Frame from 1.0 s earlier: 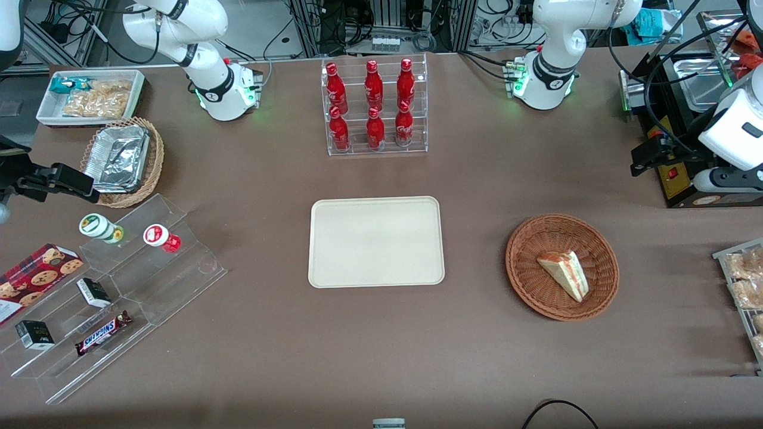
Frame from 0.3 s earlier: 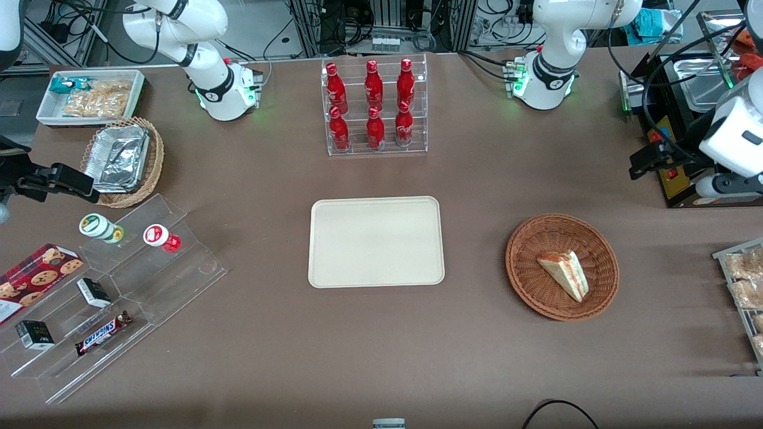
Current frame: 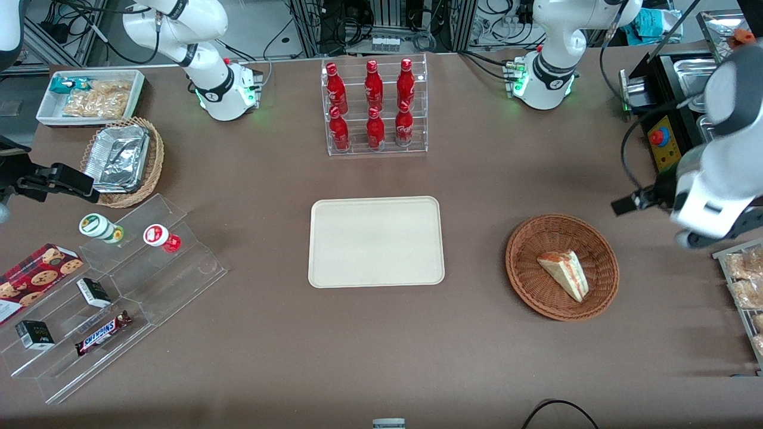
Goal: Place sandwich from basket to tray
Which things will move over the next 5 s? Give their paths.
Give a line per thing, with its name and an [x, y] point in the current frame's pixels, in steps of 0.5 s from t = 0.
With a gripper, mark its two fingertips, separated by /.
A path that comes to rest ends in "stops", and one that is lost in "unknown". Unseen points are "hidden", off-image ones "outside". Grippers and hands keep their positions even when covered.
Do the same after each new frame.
triangular sandwich: [565, 273] [565, 273] [565, 273] [565, 273] [552, 273] [480, 268] [404, 248] [376, 233] stops
gripper: [616, 207]/[658, 192] [581, 268]/[611, 246] [561, 275]/[587, 254] [551, 269]/[573, 251] [552, 266]/[562, 258] [460, 245]/[468, 242] [393, 230]/[400, 229] [375, 215]/[382, 215] [371, 221]/[379, 222] [366, 220]/[394, 221] [434, 217]/[473, 211]

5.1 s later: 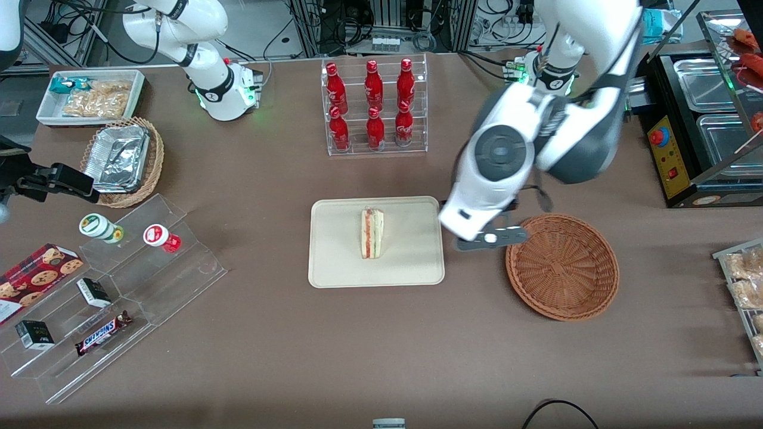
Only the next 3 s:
gripper: [456, 217]/[497, 211] [544, 187]/[590, 182] [592, 172]/[641, 166] [606, 174]/[655, 166] [612, 154]/[661, 145] [617, 150]/[666, 140] [617, 151]/[666, 140]

